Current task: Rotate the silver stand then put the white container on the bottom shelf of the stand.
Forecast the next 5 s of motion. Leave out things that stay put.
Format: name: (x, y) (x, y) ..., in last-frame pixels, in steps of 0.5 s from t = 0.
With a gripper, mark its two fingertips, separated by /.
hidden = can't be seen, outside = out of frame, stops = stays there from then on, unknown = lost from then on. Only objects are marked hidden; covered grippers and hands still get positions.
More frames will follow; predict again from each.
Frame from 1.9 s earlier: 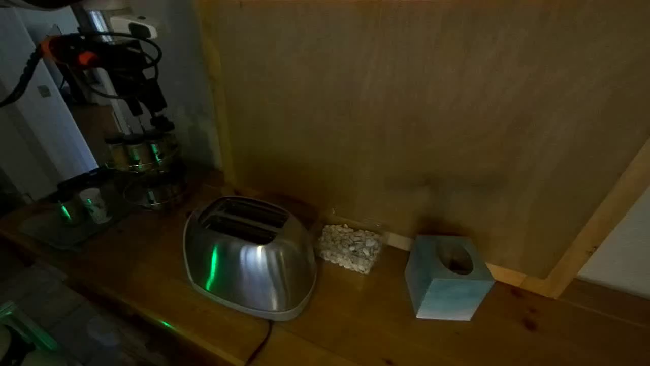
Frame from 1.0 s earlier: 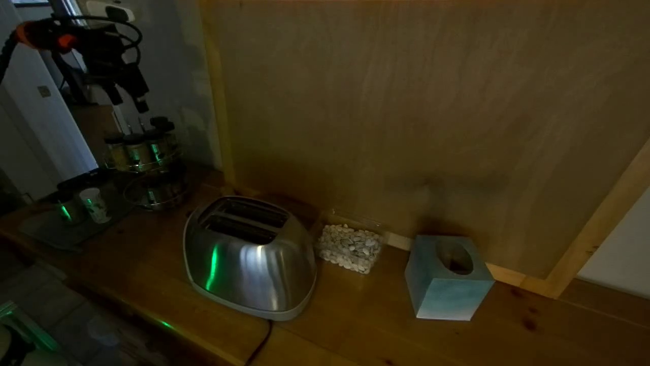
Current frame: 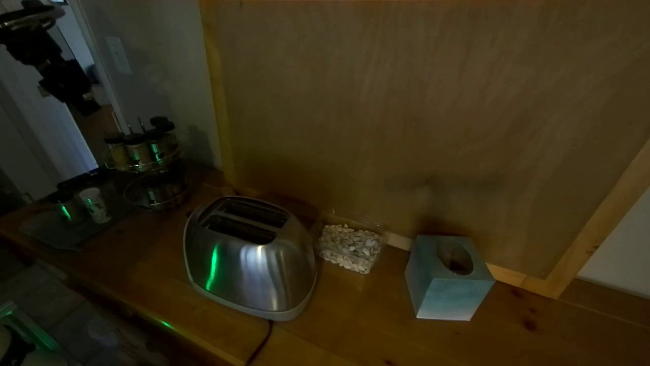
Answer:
gripper: (97, 109)/(90, 113) (98, 134)/(98, 134) (93, 143)/(92, 144) (89, 142)/(79, 143) (89, 145)/(89, 145) (95, 144)/(94, 145) (104, 151)/(104, 151) (110, 152)/(110, 152) (111, 152)/(110, 153) (110, 159)/(110, 159) (114, 160)/(114, 160)

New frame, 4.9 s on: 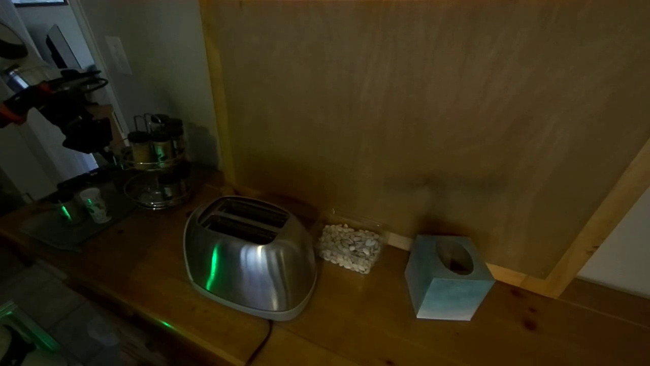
gripper: (115, 159)/(114, 159) (114, 167)/(113, 167) (119, 174)/(118, 174) (131, 174)/(131, 175) (133, 176)/(133, 176) (134, 175)/(125, 181) (111, 177)/(88, 184) (93, 177)/(65, 173) (91, 180)/(63, 177) (83, 190)/(54, 187) (93, 200)/(68, 194)

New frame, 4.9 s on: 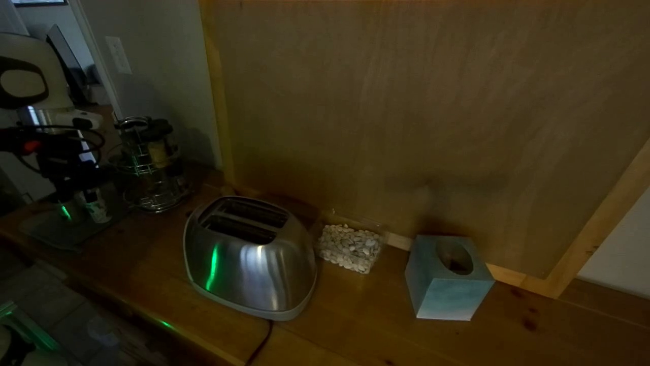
white container: (94, 205) (94, 205) (95, 205) (95, 205) (95, 205) (96, 206) (102, 207) (112, 208) (116, 212) (119, 219) (121, 224)
gripper: (92, 199)/(66, 194) (98, 198)/(77, 191) (98, 200)/(82, 193) (100, 199)/(80, 191) (102, 199)/(83, 191) (102, 201)/(88, 195) (102, 202)/(92, 197) (115, 205)/(109, 198) (112, 209)/(109, 201) (118, 218)/(119, 208) (112, 220)/(118, 210)

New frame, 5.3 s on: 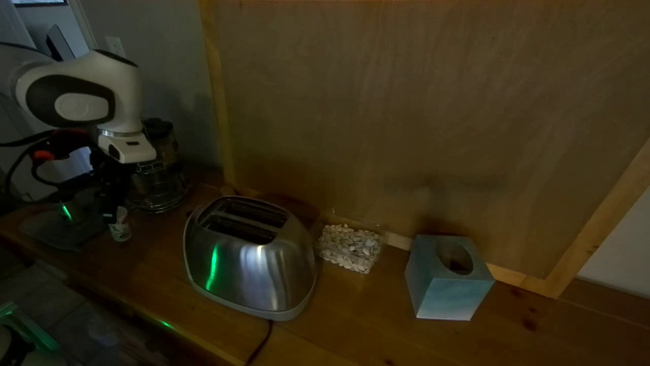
white container: (119, 225) (113, 230) (122, 227) hidden hidden hidden hidden hidden hidden hidden (154, 190)
gripper: (111, 222)/(118, 211) (104, 228)/(115, 218) (110, 227)/(122, 217) (121, 216)/(137, 206) (128, 202)/(146, 193) (132, 193)/(150, 185) (138, 197)/(156, 190) (140, 197)/(158, 190) (143, 195)/(161, 187) (143, 194)/(161, 186) (153, 191)/(155, 190)

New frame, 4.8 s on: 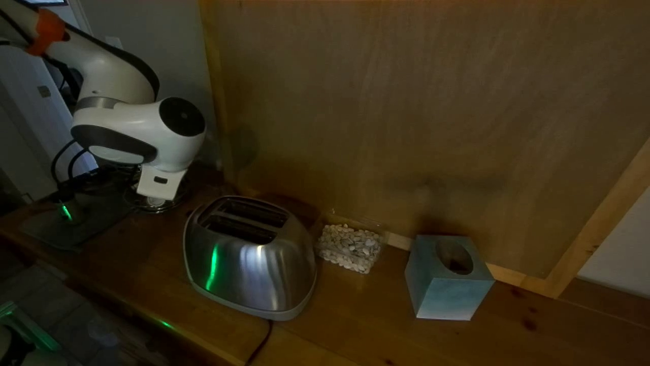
gripper: (151, 192)/(157, 189) (149, 194)/(162, 188) (146, 198)/(175, 185) (141, 213)/(176, 200) (137, 222)/(173, 211) (128, 215)/(164, 204) (129, 210)/(164, 200) (133, 208)/(160, 201) (137, 207)/(157, 202) (143, 207)/(162, 201) (144, 197)/(162, 189)

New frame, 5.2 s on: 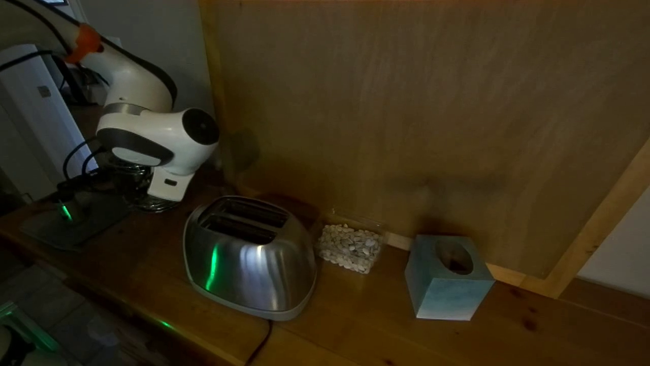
white container: hidden hidden (159, 186) (159, 186) hidden hidden hidden hidden hidden (143, 196) (143, 196)
gripper: (143, 195)/(161, 187) (144, 196)/(162, 188) (144, 193)/(162, 185) (146, 194)/(168, 184) (147, 201)/(179, 187) (145, 212)/(177, 200) (140, 212)/(173, 201) (140, 208)/(167, 200) (151, 205)/(160, 202) (157, 200)/(163, 198) (150, 195)/(173, 186)

